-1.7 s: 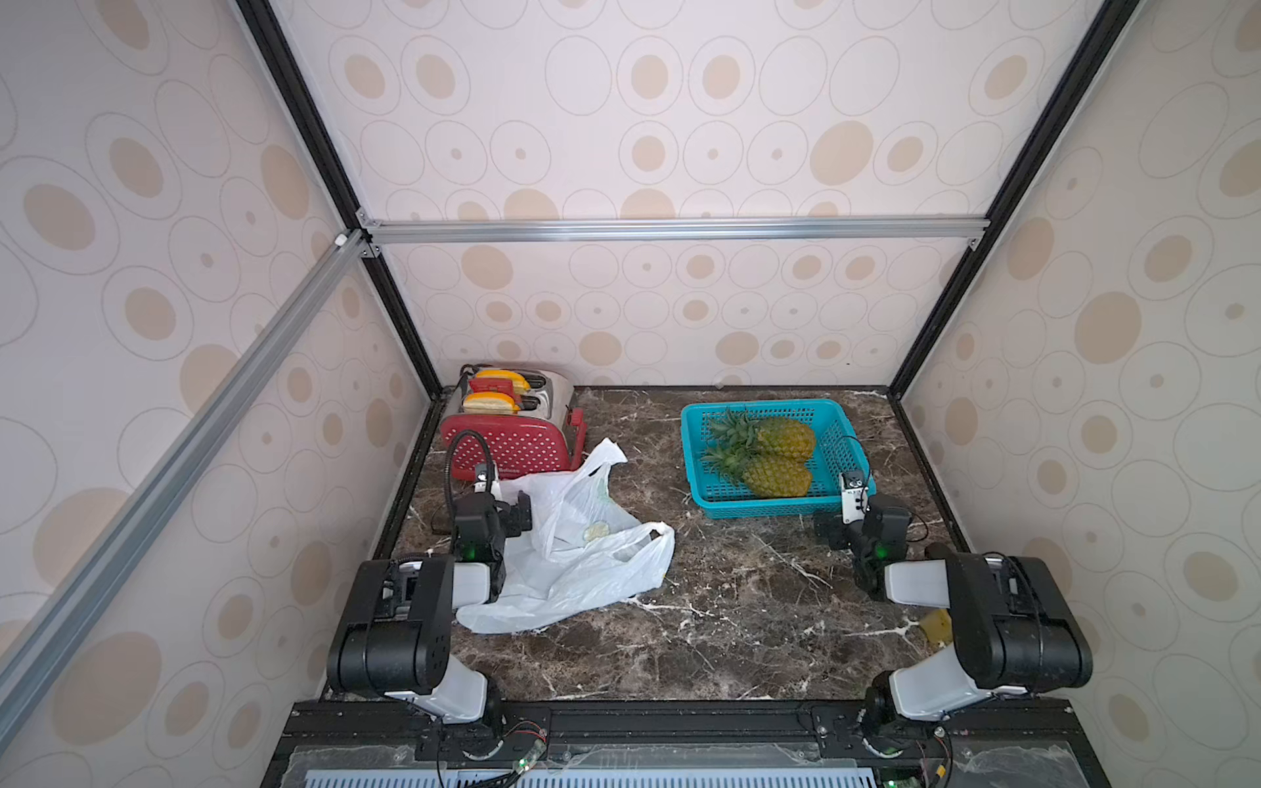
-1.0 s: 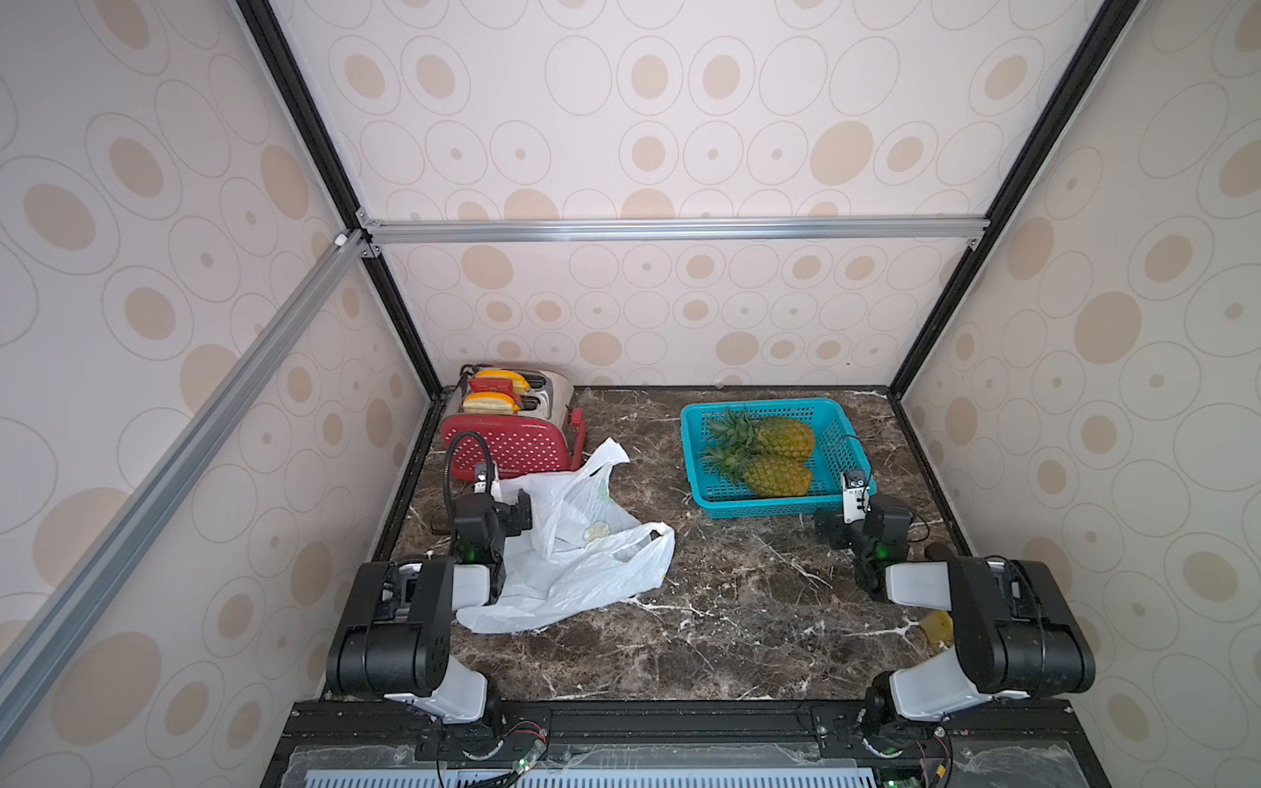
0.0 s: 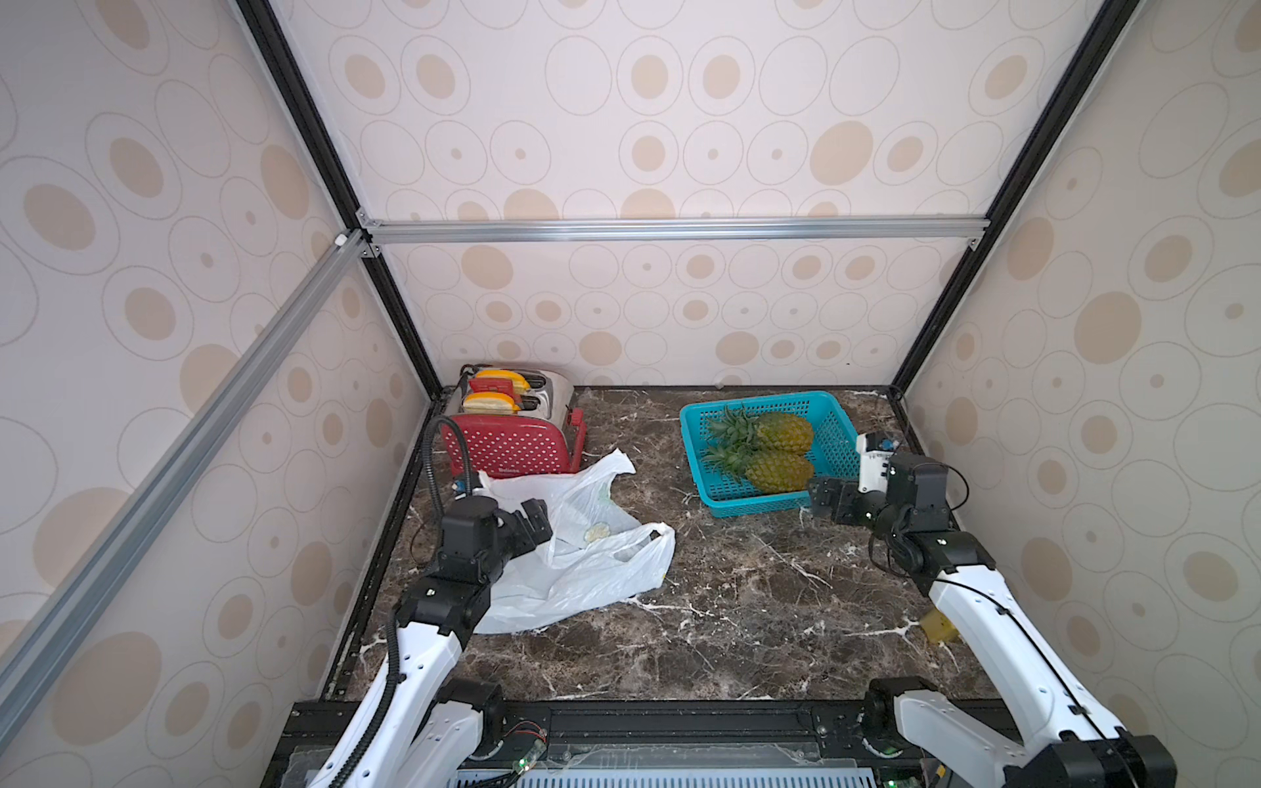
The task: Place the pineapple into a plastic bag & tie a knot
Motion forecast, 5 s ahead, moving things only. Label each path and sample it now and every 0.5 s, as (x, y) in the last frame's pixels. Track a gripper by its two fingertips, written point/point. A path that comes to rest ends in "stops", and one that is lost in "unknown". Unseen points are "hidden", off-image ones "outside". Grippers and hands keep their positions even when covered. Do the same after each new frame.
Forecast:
white plastic bag: (562, 552) (562, 549) (562, 546) (554, 542) (552, 543) (562, 545) (586, 541) (606, 539) (603, 539) (613, 544) (615, 542)
robot's left gripper: (495, 525)/(541, 504) (528, 580)/(567, 559) (550, 547)/(551, 546) (551, 528)/(551, 528) (563, 518)/(563, 517) (578, 482)/(578, 482) (590, 481)/(590, 481) (591, 483)/(591, 483) (600, 487)/(600, 487) (603, 493)/(603, 493) (574, 493)/(608, 501)
robot's right gripper: (809, 482)/(856, 487) (745, 501)/(784, 485) (674, 559)/(698, 524) (648, 550)/(669, 528) (633, 552)/(642, 532) (633, 628)/(625, 588) (705, 570)/(721, 518) (758, 518)/(796, 486) (704, 516)/(738, 481) (679, 495)/(691, 473) (674, 473)/(674, 472)

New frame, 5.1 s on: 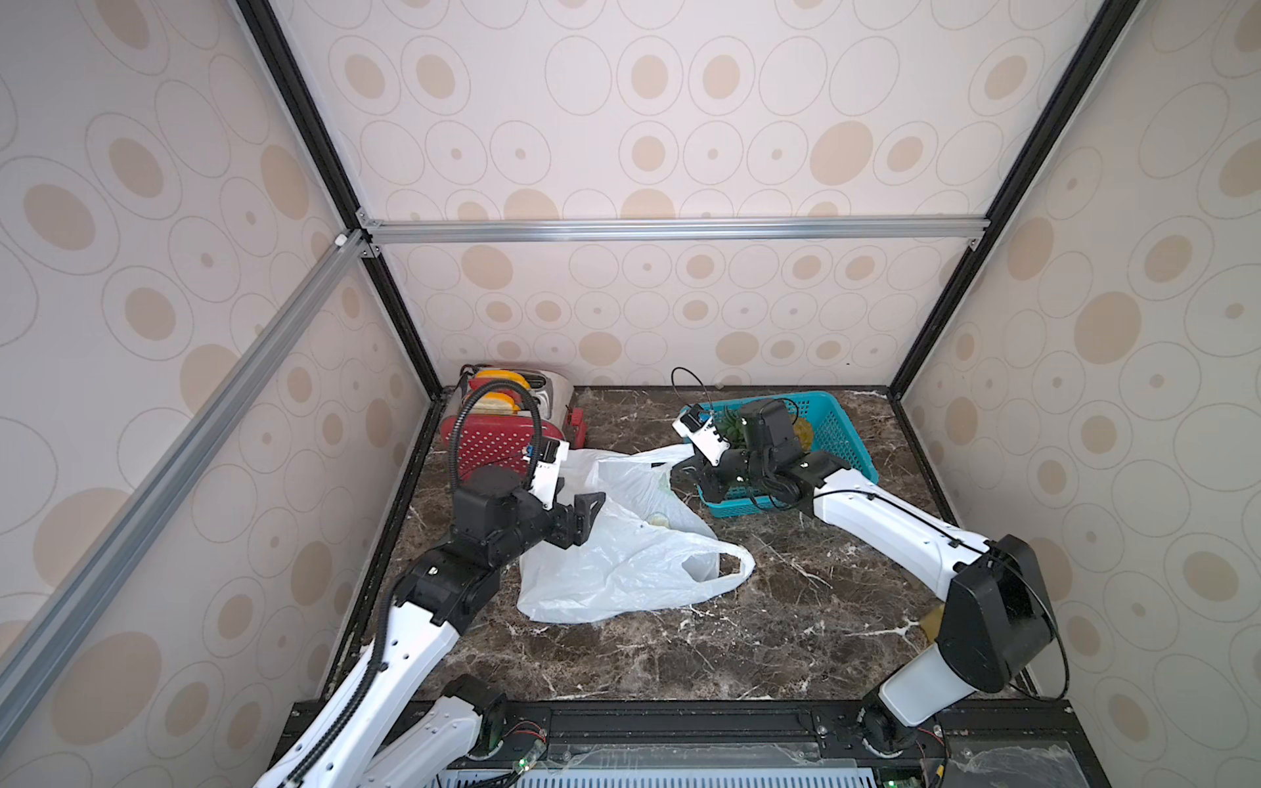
robot's left gripper: (567, 482)/(604, 497) (655, 508)/(669, 552) (594, 505)/(637, 501) (609, 527)/(642, 508) (613, 509)/(613, 509) stops
robot's right gripper: (674, 468)/(675, 468) (669, 476)/(669, 475) (675, 463)/(675, 462) (668, 465)/(668, 465) (673, 470)/(674, 470) (676, 479)/(704, 456) (747, 459)/(783, 468) (745, 442)/(770, 474) (723, 452)/(744, 485) (723, 472)/(727, 477) (741, 467)/(742, 468)

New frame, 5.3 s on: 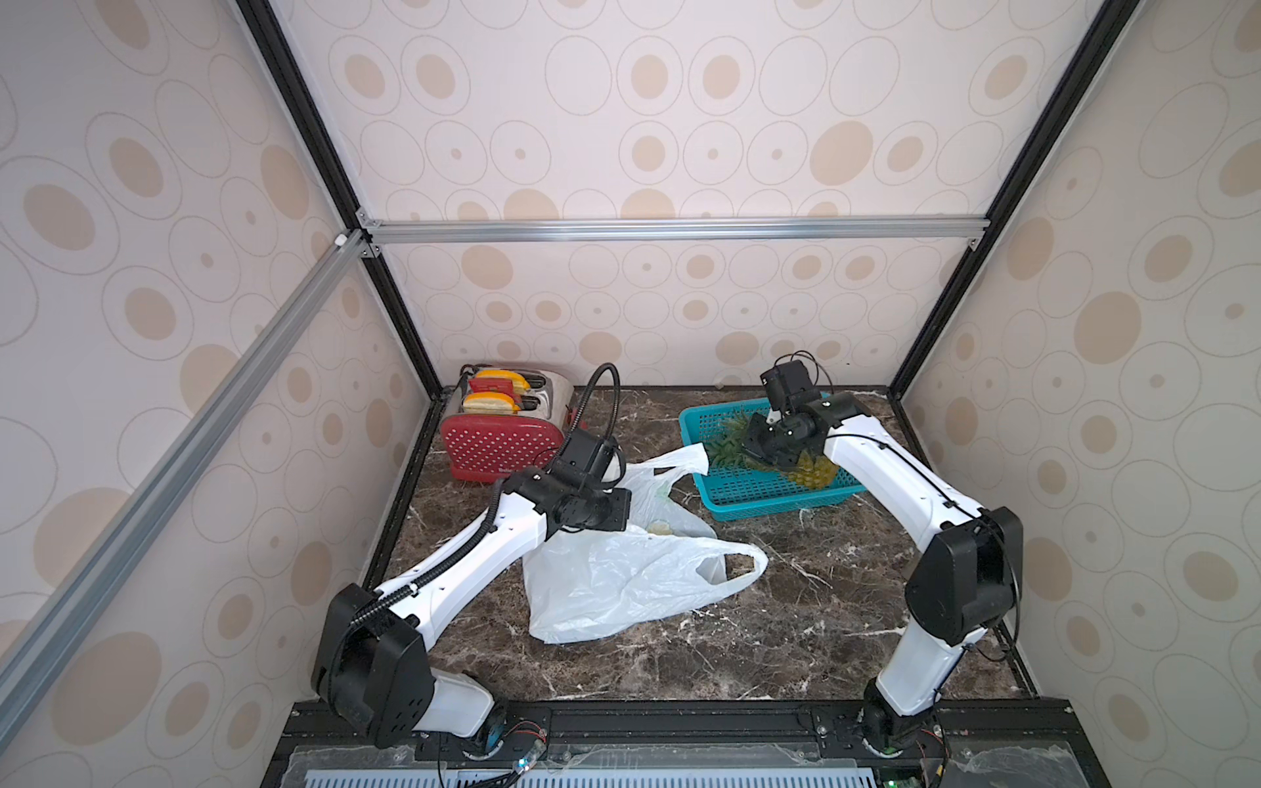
white plastic bag: (625, 554) (628, 552) (628, 550) (628, 550) (628, 553) (630, 553) (630, 551) (630, 546) (630, 542) (640, 541) (645, 537)
pineapple: (786, 463) (766, 455) (757, 455) (749, 455) (739, 450) (743, 434) (757, 426) (743, 461) (737, 512) (733, 530) (723, 543)
robot's left gripper: (621, 513)/(621, 513) (625, 508)/(625, 508) (625, 509)/(625, 509) (626, 510)/(626, 510) (627, 511)/(627, 511) (628, 511)/(628, 511) (625, 511)/(625, 511) (632, 506)/(632, 506) (640, 506)/(640, 506) (650, 503)/(650, 503) (666, 495)/(666, 495)
robot's right gripper: (747, 453)/(748, 453) (745, 483)/(746, 483) (744, 500)/(782, 486) (743, 477)/(790, 499) (718, 462)/(759, 487) (727, 471)/(732, 473) (757, 457)/(764, 458) (776, 502)/(782, 496) (773, 545)/(776, 535) (787, 551)/(791, 542) (770, 565)/(772, 555)

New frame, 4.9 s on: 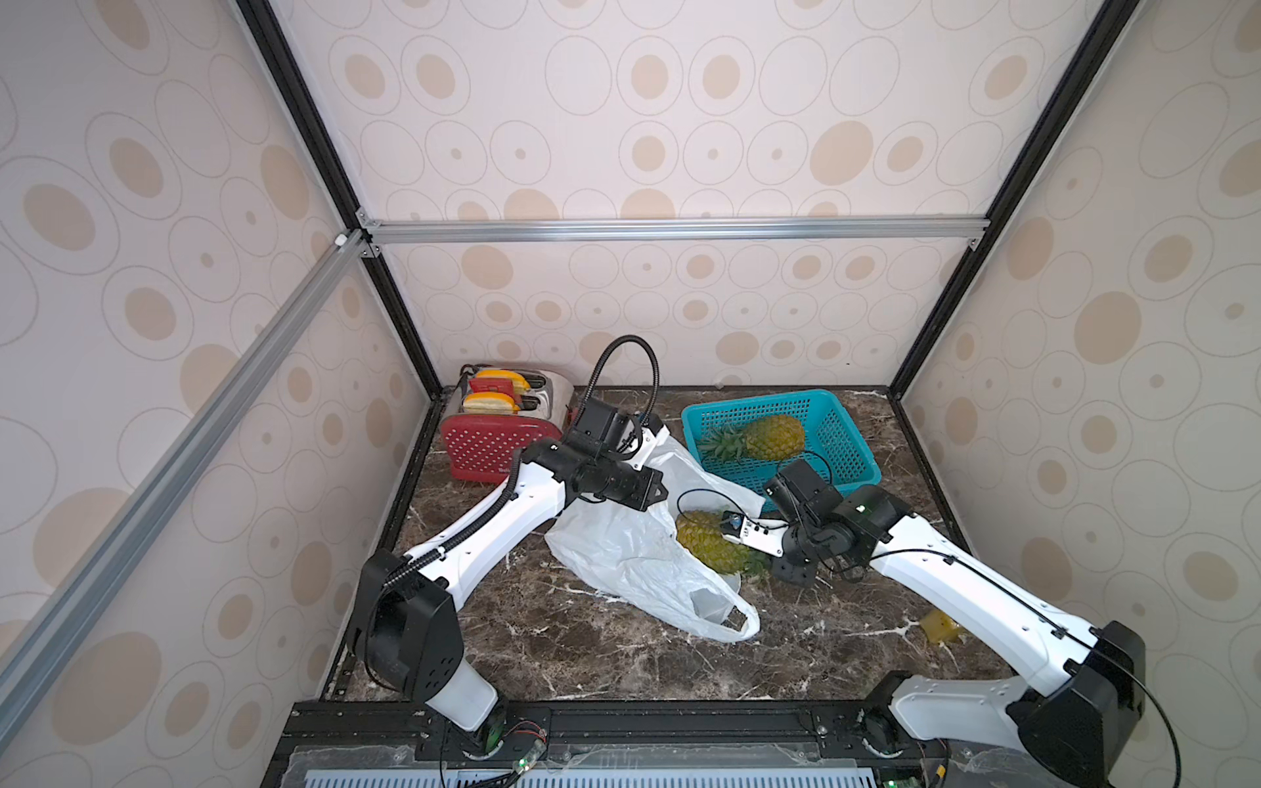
white plastic bag: (646, 538) (642, 532) (630, 514) stops
pineapple: (725, 546) (713, 532) (678, 538) (658, 544) stops
robot's right gripper: (771, 563)/(773, 554) (752, 558)/(755, 551) (703, 566)/(708, 561) (675, 576)/(686, 561) (701, 563)/(719, 526) (721, 464)/(761, 470) (728, 447)/(763, 477) (721, 428)/(747, 462) (717, 424)/(729, 451) (730, 448)/(731, 450) (741, 482)/(742, 483)

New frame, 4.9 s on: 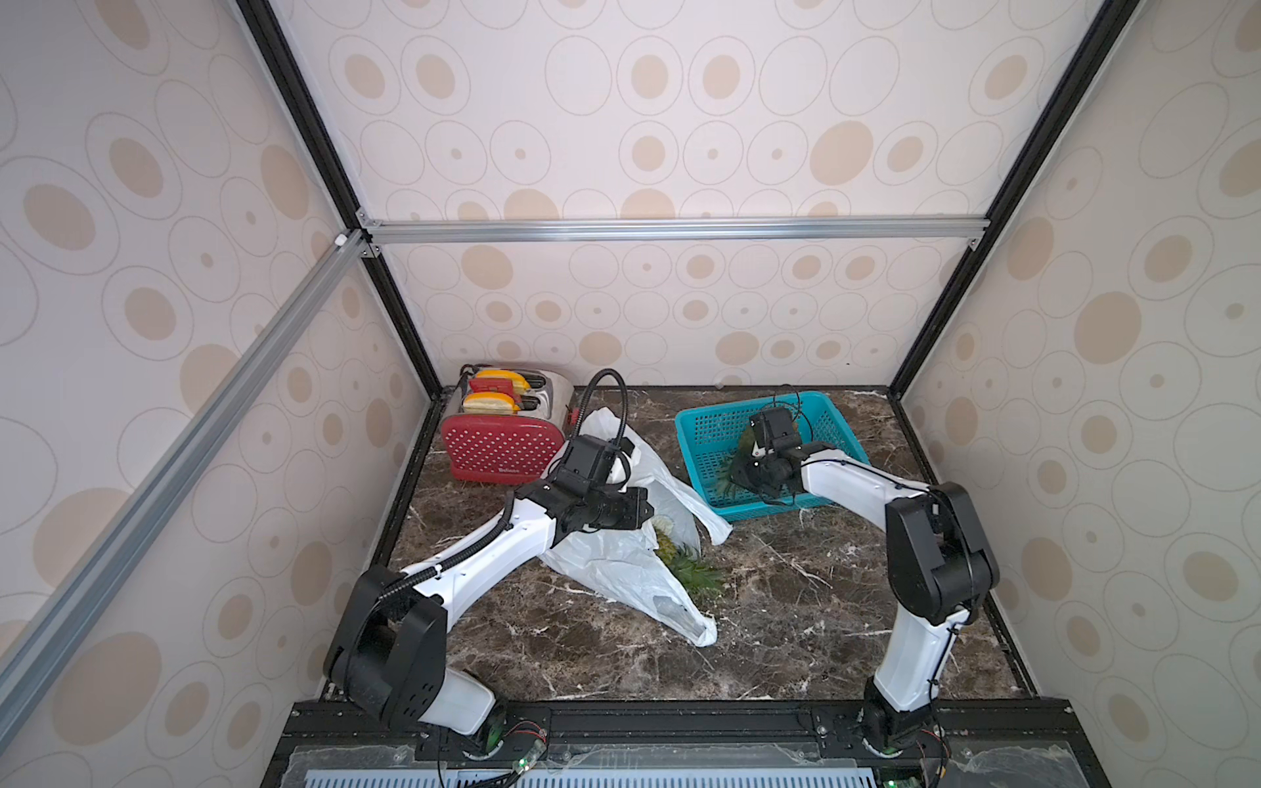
pineapple: (761, 453) (755, 463) (753, 467) (747, 465) (754, 465) (738, 456) (718, 515) (714, 540) (705, 537) (690, 521) (671, 509)
robot's left gripper: (651, 512)/(651, 512) (649, 510)/(649, 510) (649, 510)/(649, 510) (650, 511)/(650, 511) (651, 508)/(651, 508) (652, 508)/(652, 508) (657, 508)/(657, 508) (661, 510)/(661, 510) (668, 508)/(668, 508) (671, 522)/(671, 522) (673, 524)/(673, 524)
robot's right gripper: (737, 477)/(738, 478) (741, 497)/(761, 497) (749, 472)/(794, 483) (727, 477)/(765, 494) (747, 483)/(753, 485) (744, 473)/(755, 469) (728, 553)/(732, 544) (738, 556)/(746, 546) (726, 556)/(733, 543) (693, 544)/(699, 537) (662, 532)/(670, 525)

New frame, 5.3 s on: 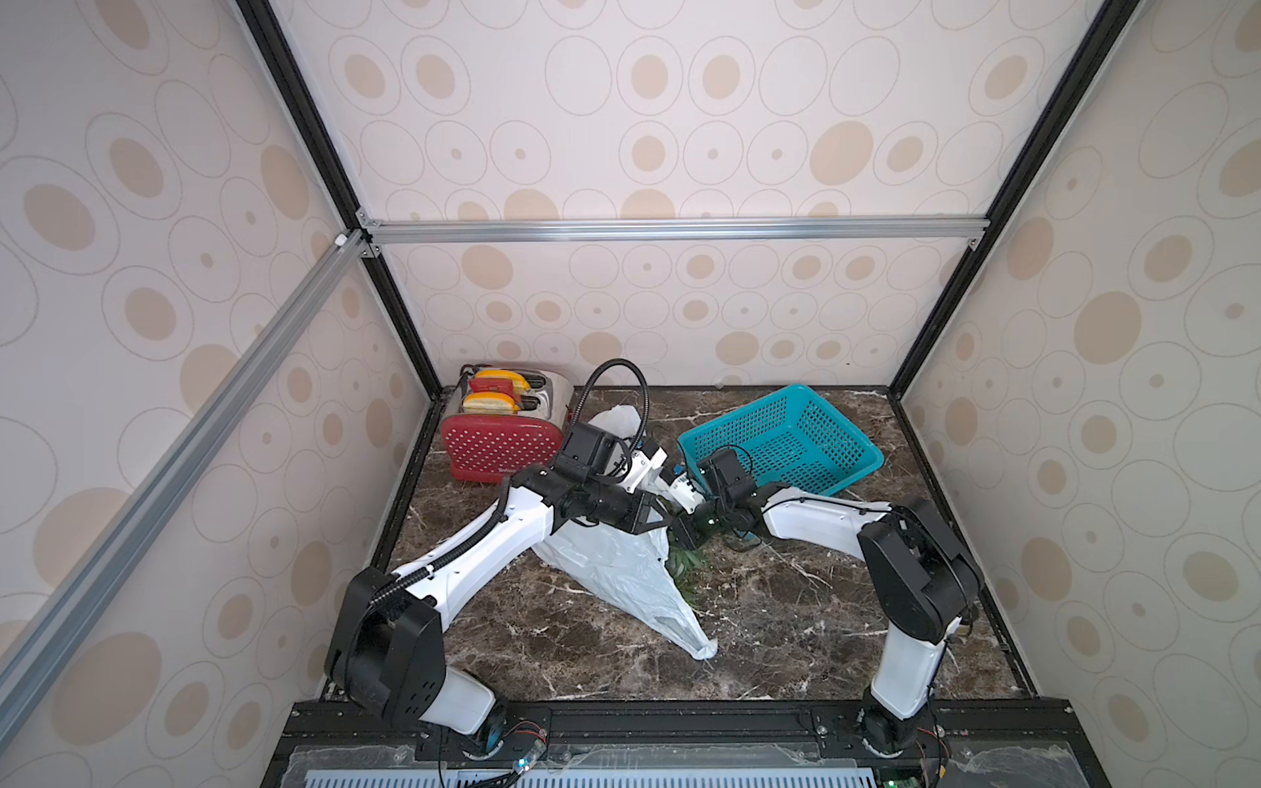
pineapple: (656, 506) (656, 514) (656, 515) (656, 516) (656, 516) (664, 527) (671, 537) stops
robot's left gripper: (669, 521)/(669, 521) (658, 523)/(658, 523) (656, 526)/(656, 526) (651, 523)/(657, 525) (635, 520)/(657, 527) (582, 560)/(610, 553) (595, 533)/(621, 528) (617, 599)/(652, 608) (633, 653)/(672, 667) (650, 664)/(669, 670) (648, 658)/(648, 658)
robot's right gripper: (658, 536)/(667, 529) (663, 539)/(686, 518) (709, 536)/(728, 503) (694, 516)/(703, 483) (668, 496)/(670, 488) (672, 512)/(672, 511) (703, 538)/(703, 537) (702, 542)/(707, 536) (706, 551)/(714, 543) (709, 556)/(716, 549) (731, 558)/(758, 534)

